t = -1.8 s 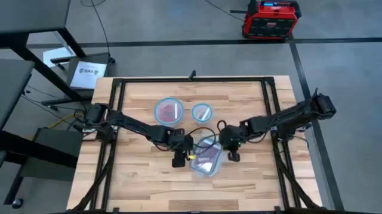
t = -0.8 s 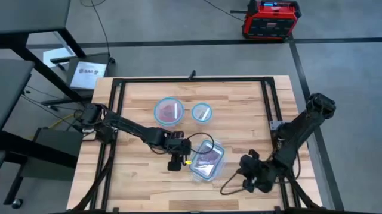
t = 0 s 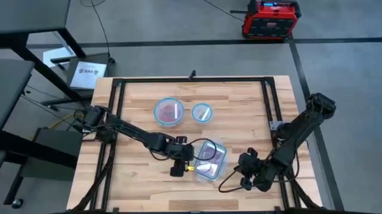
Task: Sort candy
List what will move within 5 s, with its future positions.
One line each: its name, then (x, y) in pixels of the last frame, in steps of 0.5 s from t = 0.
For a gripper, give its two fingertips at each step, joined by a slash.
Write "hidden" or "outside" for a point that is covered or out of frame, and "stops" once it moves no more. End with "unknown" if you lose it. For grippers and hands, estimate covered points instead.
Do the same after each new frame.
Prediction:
left gripper: (193, 161)/(193, 159) (190, 165)/(191, 163) (189, 168)/(190, 166) (193, 165)/(194, 163) (198, 161)/(199, 159) (207, 159)/(208, 157) (218, 159)/(218, 157) (218, 160)/(219, 159) (218, 159)/(219, 157) (216, 158)/(217, 156) (214, 157)/(216, 155)
right gripper: (233, 169)/(234, 168) (214, 167)/(214, 166) (199, 166)/(199, 164) (198, 167)/(198, 165) (201, 167)/(201, 165) (220, 167)/(220, 165) (233, 167)/(233, 165) (231, 168)/(232, 166) (225, 167)/(226, 165) (222, 164)/(223, 163) (219, 162)/(220, 160)

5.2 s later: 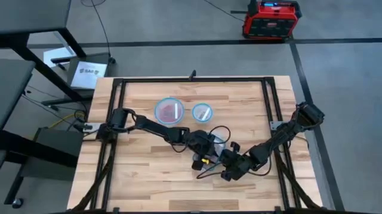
left gripper: (214, 157)/(215, 155) (217, 160)/(218, 158) (208, 151)/(209, 149) (190, 149)/(191, 147) (190, 151)/(190, 149) (192, 152)/(192, 151) (191, 150)/(192, 148) (195, 146)/(196, 144) (198, 151)/(200, 150) (194, 153)/(195, 151) (193, 148)/(193, 147)
right gripper: (218, 160)/(218, 159) (223, 158)/(223, 156) (213, 155)/(214, 153) (199, 155)/(199, 153) (196, 155)/(196, 153) (194, 156)/(195, 154) (196, 158)/(197, 157) (206, 163)/(206, 161) (217, 155)/(218, 153) (211, 152)/(212, 150) (204, 152)/(204, 150)

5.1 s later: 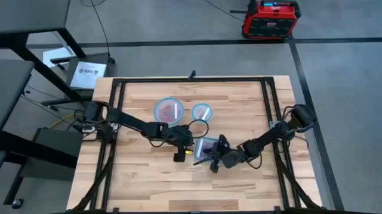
rectangular clear lid with blue rim: (211, 150) (212, 152) (213, 153) (215, 155) (216, 155) (215, 156) (214, 156) (209, 158) (204, 159) (202, 155) (197, 153)
rectangular clear candy container: (211, 151) (212, 153) (213, 155) (215, 156) (216, 157) (215, 157) (214, 157) (209, 160) (204, 160) (202, 156) (197, 154)
left gripper: (193, 147)/(193, 146) (194, 148)/(195, 146) (196, 148)/(196, 147) (205, 149)/(205, 147) (216, 151)/(217, 149) (214, 155)/(215, 153) (211, 158)/(212, 156) (215, 159)/(216, 157) (218, 159)/(219, 157) (218, 157)/(218, 156) (199, 152)/(200, 150)
right gripper: (202, 152)/(203, 150) (202, 153)/(202, 151) (201, 155)/(202, 153) (215, 155)/(215, 153) (234, 154)/(234, 153) (233, 155)/(233, 153) (231, 156)/(232, 154) (227, 157)/(227, 156) (225, 157)/(225, 156) (228, 155)/(228, 154) (209, 156)/(209, 155)

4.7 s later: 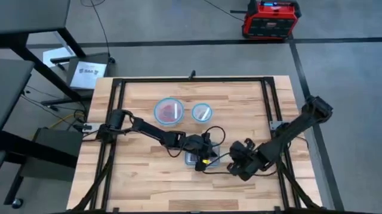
rectangular clear lid with blue rim: (202, 154) (195, 152) (204, 150) (227, 127) (232, 122) (236, 118) stops
rectangular clear candy container: (202, 155) (195, 153) (204, 151) (227, 128) (232, 123) (236, 119) stops
left gripper: (217, 157)/(218, 155) (186, 149)/(187, 147) (165, 144)/(165, 142) (163, 144)/(164, 143) (164, 145)/(164, 143) (165, 145)/(165, 143) (167, 144)/(167, 143) (167, 144)/(167, 142) (167, 144)/(167, 142) (166, 146)/(166, 144) (166, 147)/(166, 145)
right gripper: (229, 155)/(230, 153) (196, 158)/(196, 156) (202, 159)/(204, 141) (224, 137)/(226, 119) (227, 131)/(228, 114) (228, 129)/(228, 118) (230, 133)/(230, 132) (236, 135)/(236, 134) (236, 132)/(236, 131) (236, 129)/(236, 127) (237, 124)/(237, 123)

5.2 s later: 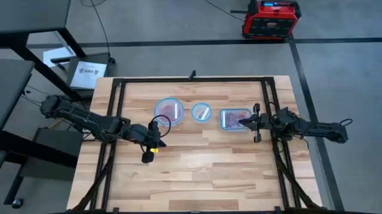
left gripper: (166, 147)/(166, 145) (165, 146)/(165, 145) (152, 150)/(153, 149) (149, 147)/(150, 146) stops

